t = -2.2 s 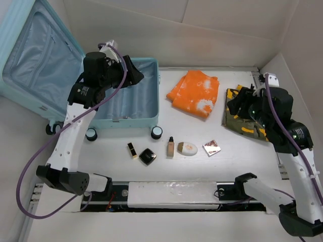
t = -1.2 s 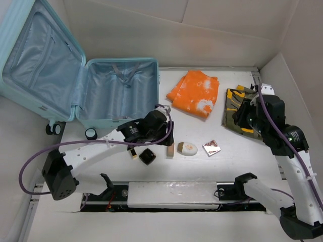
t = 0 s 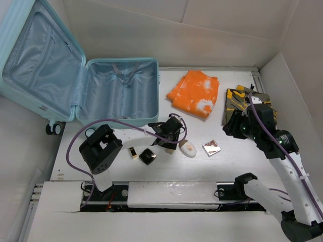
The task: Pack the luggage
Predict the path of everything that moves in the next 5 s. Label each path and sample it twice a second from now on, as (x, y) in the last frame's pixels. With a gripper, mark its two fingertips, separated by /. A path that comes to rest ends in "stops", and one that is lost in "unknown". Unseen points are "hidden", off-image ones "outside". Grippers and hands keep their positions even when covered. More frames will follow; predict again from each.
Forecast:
beige foundation bottle: (172, 145) hidden hidden (120, 101) (121, 101) (121, 101) hidden (121, 101) stops
white bottle with gold cap: (188, 148) (188, 148) (188, 148) (188, 148) (188, 148) (187, 147) (183, 139) (160, 113) (147, 107) (147, 111) (147, 111)
robot's left gripper: (170, 146)/(175, 147) (151, 92)/(157, 91) (120, 98)/(125, 96) (119, 103)/(124, 100) (115, 100)/(127, 95) (131, 92)/(144, 87) (127, 102)/(140, 99) (121, 131)/(133, 126) (122, 144)/(134, 138) (128, 150)/(139, 145) (130, 149)/(133, 147)
robot's right gripper: (224, 127)/(231, 129) (210, 134)/(218, 134) (179, 147)/(194, 144) (180, 146)/(195, 145) (182, 147)/(199, 147) (181, 145)/(195, 147) (181, 141)/(193, 142) (151, 96)/(164, 96) (138, 102)/(152, 101) (161, 94)/(165, 93) (202, 136)/(218, 139)

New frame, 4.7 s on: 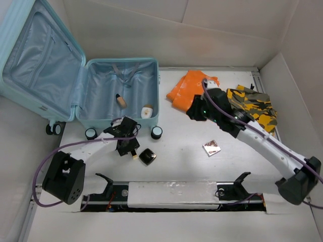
black and gold lipstick: (132, 151) (133, 141) (134, 105) (131, 102) (128, 99) stops
small eyeshadow palette: (211, 148) (211, 148) (210, 147) (205, 146) (200, 144) (194, 143) (190, 142) (171, 103) (150, 100) (145, 105) (145, 106)
robot's left gripper: (127, 152)/(136, 148) (130, 148)/(134, 146) (128, 93)/(132, 91) (128, 92)/(131, 91) (124, 95)/(134, 89) (127, 102)/(138, 97) (124, 119)/(136, 115) (141, 140)/(156, 139) (136, 147)/(152, 144) (141, 154)/(158, 154) (138, 153)/(156, 154)
robot's right gripper: (187, 112)/(191, 112) (206, 139)/(223, 145) (205, 146)/(221, 153) (203, 142)/(217, 150) (197, 140)/(210, 146) (184, 136)/(198, 141) (185, 140)/(197, 142) (170, 99)/(182, 102) (140, 96)/(151, 98) (143, 86)/(157, 89) (174, 91)/(190, 93)

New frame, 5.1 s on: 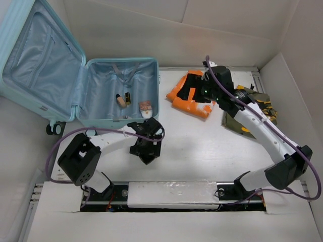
black square compact: (147, 156) (148, 156) (149, 155) (149, 154) (152, 144) (131, 113) (104, 98) (101, 100) stops
robot's left gripper: (139, 155)/(156, 157) (139, 159)/(155, 163) (139, 156)/(157, 160) (142, 149)/(157, 153) (146, 145)/(159, 148) (122, 80)/(134, 75) (98, 97)/(111, 89) (149, 77)/(163, 72) (197, 114)/(209, 109) (191, 122)/(199, 112) (193, 115)/(199, 103)
robot's right gripper: (178, 93)/(194, 96) (188, 91)/(204, 93) (190, 100)/(205, 101) (193, 101)/(209, 101) (198, 102)/(214, 103) (205, 111)/(221, 111) (211, 123)/(227, 123) (222, 116)/(224, 116) (231, 113)/(246, 116) (226, 133)/(240, 133) (230, 141)/(244, 138)

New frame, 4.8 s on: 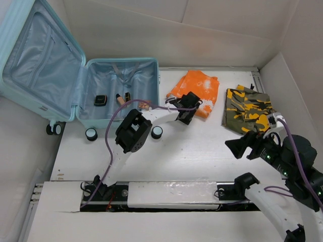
orange tie-dye garment: (195, 93) (195, 93) (195, 87) (177, 78) (137, 75) (119, 89) (116, 93) stops
yellow and green camouflage garment: (249, 112) (249, 112) (249, 112) (249, 112) (249, 112) (249, 112) (249, 112) (249, 112) (244, 112) (233, 116) (230, 117)
robot's left gripper: (190, 119)/(197, 107) (193, 114)/(198, 103) (192, 103)/(193, 101) (165, 75)/(166, 73) (112, 72)/(113, 71) (89, 94)/(98, 84) (134, 75)/(148, 70) (188, 130)/(201, 133) (187, 130)/(200, 133) (181, 126)/(195, 128) (190, 125)/(203, 124)
robot's right gripper: (226, 140)/(241, 137) (234, 142)/(250, 138) (238, 143)/(252, 140) (232, 138)/(246, 135) (226, 132)/(240, 130) (225, 126)/(243, 127) (235, 114)/(251, 123) (261, 126)/(265, 130) (243, 131)/(243, 131) (210, 127)/(212, 127) (234, 107)/(243, 111)

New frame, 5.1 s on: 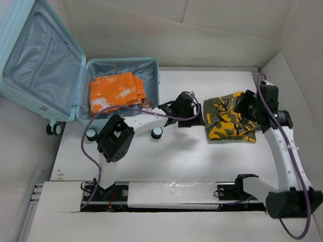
light blue suitcase: (79, 81) (79, 81) (79, 81) (79, 81) (78, 81) (78, 81) (78, 81) (78, 81) (78, 81) (84, 77) (103, 79)
yellow and green camouflage garment: (230, 117) (230, 117) (229, 117) (208, 110) (154, 93) (121, 86) stops
robot's left gripper: (191, 126)/(204, 124) (201, 126)/(212, 122) (212, 124)/(213, 123) (190, 99)/(191, 98) (109, 66)/(110, 65) (88, 87)/(91, 82) (56, 89)/(61, 76) (30, 112)/(38, 89) (15, 105)/(20, 90) (49, 89)/(51, 87) (129, 101)/(144, 96)
robot's right gripper: (235, 108)/(244, 113) (230, 117)/(239, 121) (224, 118)/(233, 121) (227, 112)/(235, 115) (224, 112)/(233, 114) (220, 113)/(229, 115) (206, 131)/(206, 131) (189, 145)/(195, 139) (189, 147)/(196, 140) (188, 146)/(196, 140) (183, 145)/(190, 140)

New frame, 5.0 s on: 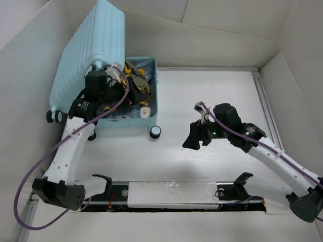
light blue suitcase: (103, 79) (109, 82) (115, 86) (117, 88) (117, 88) (134, 88) (179, 89) (197, 88) (199, 88) (196, 88) (174, 92)
robot's left gripper: (133, 101)/(146, 97) (160, 83)/(160, 80) (164, 53)/(157, 44) (60, 55)/(62, 45) (67, 80)/(69, 71) (90, 92)/(91, 90) (155, 118)/(159, 115) (125, 74)/(139, 64) (145, 74)/(158, 67) (155, 79)/(166, 73) (133, 104)/(144, 98)
robot's right gripper: (183, 145)/(190, 139) (181, 132)/(190, 127) (181, 115)/(192, 111) (176, 100)/(185, 99) (168, 84)/(169, 84) (169, 83)/(173, 84) (197, 61)/(204, 63) (206, 67)/(217, 70) (249, 74)/(261, 86) (227, 78)/(237, 85) (192, 67)/(202, 69)

